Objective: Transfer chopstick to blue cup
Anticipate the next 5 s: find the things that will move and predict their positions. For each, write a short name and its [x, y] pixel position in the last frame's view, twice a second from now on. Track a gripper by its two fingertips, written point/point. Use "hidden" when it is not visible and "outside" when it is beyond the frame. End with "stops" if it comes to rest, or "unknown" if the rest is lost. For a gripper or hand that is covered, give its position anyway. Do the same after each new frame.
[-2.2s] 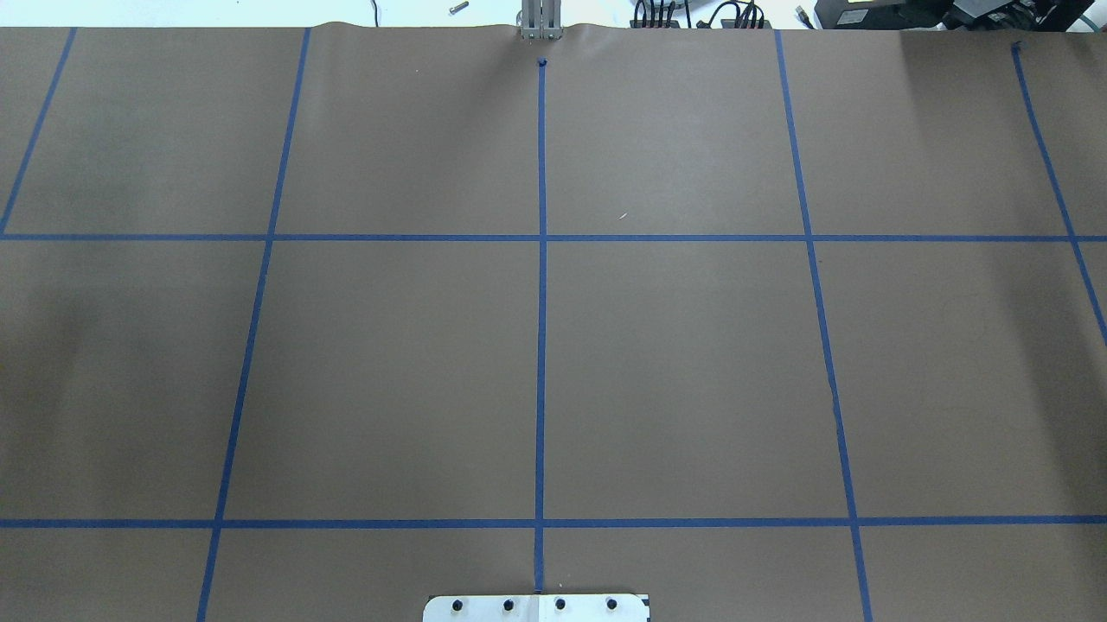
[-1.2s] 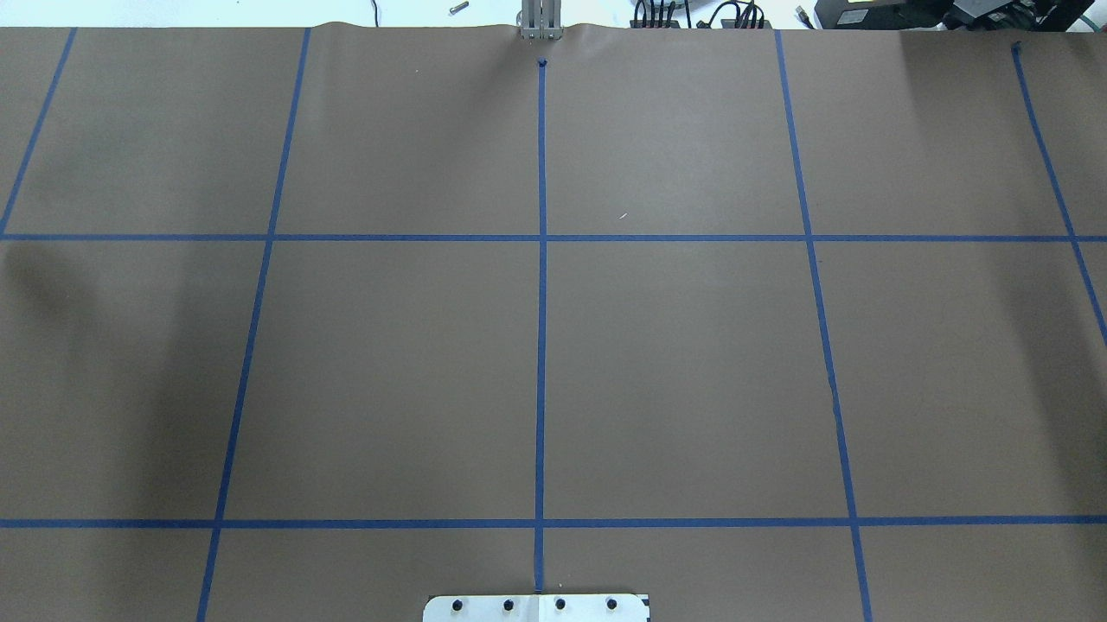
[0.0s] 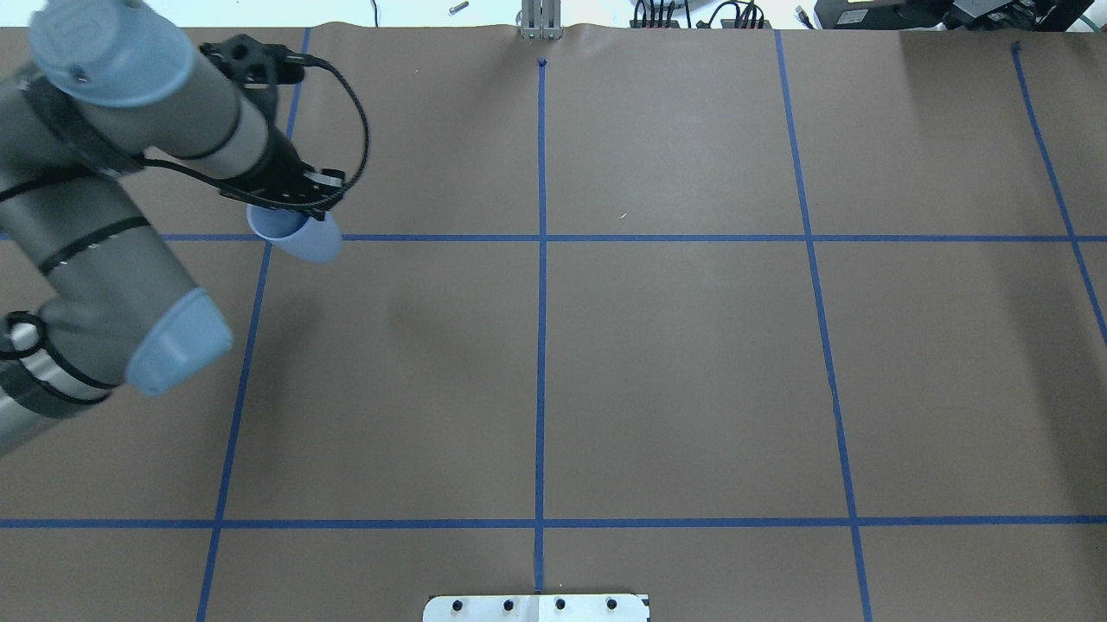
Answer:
blue cup: [294, 230] [439, 265] [514, 308] [535, 334] [544, 344] stops
left gripper: [308, 213]/[320, 209] [453, 248]/[463, 243] [526, 293]/[535, 286] [547, 318]/[556, 312] [555, 327]/[565, 319] [551, 324]/[569, 311] [456, 267]/[473, 255] [338, 208]/[355, 197] [52, 135]/[64, 123] outside outside

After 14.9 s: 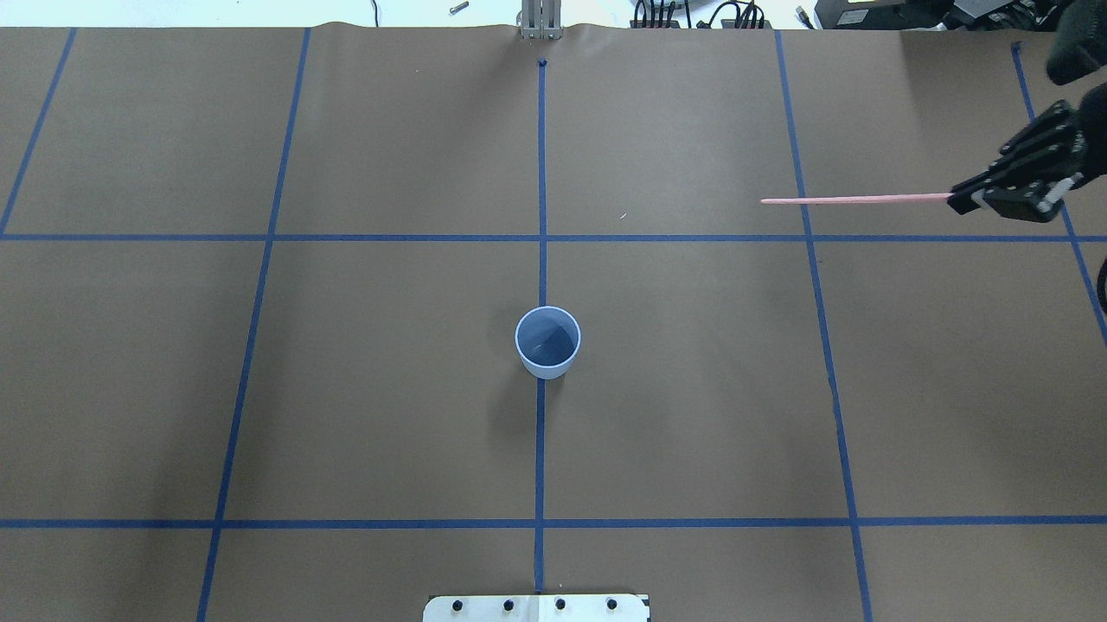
pink chopstick: [870, 199] [738, 243] [650, 273] [645, 280] [640, 301] [634, 330] [627, 351] [613, 363] [649, 432] [641, 465] [640, 468]
right gripper: [953, 190]/[951, 204] [814, 233]/[812, 247] [718, 264]/[717, 278] [705, 274]/[703, 287] [694, 297]/[692, 311] [684, 326]/[682, 340] [670, 349]/[669, 363] [650, 367]/[659, 388] [632, 378]/[646, 402] [682, 307]/[693, 328] [855, 185]/[862, 208]

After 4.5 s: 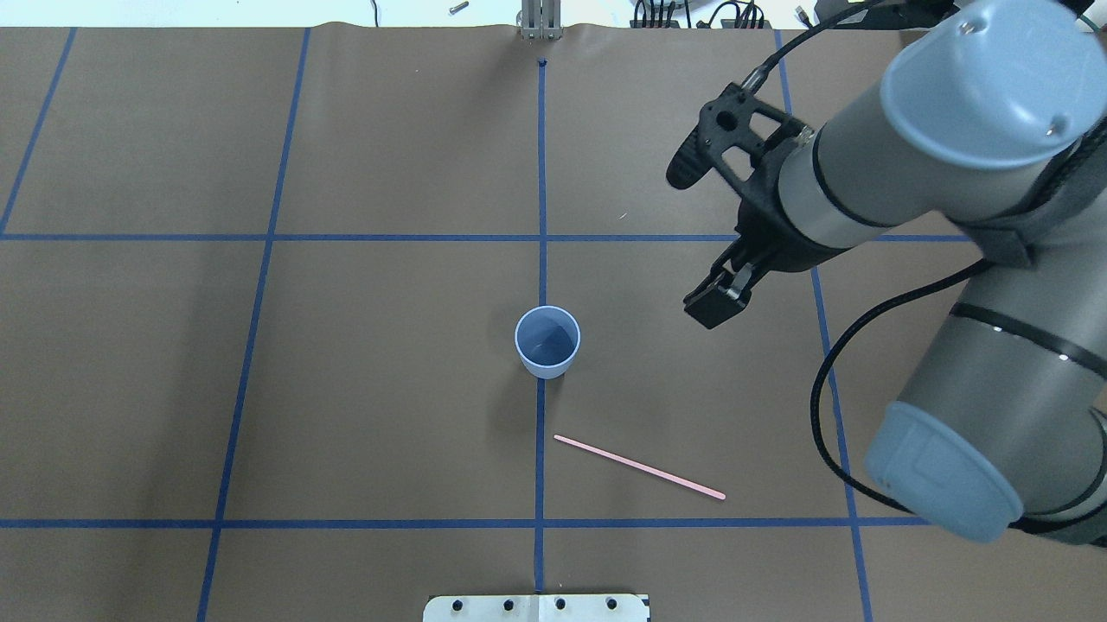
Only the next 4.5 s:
pink chopstick: [640, 468] [640, 468] [640, 468] [640, 468] [640, 468] [640, 468] [640, 468] [640, 468] [661, 433] [696, 377]
metal reacher tool: hidden hidden hidden hidden hidden hidden [730, 107] [673, 205] [653, 248] [674, 195]
right gripper: [687, 301]/[697, 321] [872, 173]/[879, 196] [1069, 105]/[1072, 133] outside outside outside outside outside outside outside

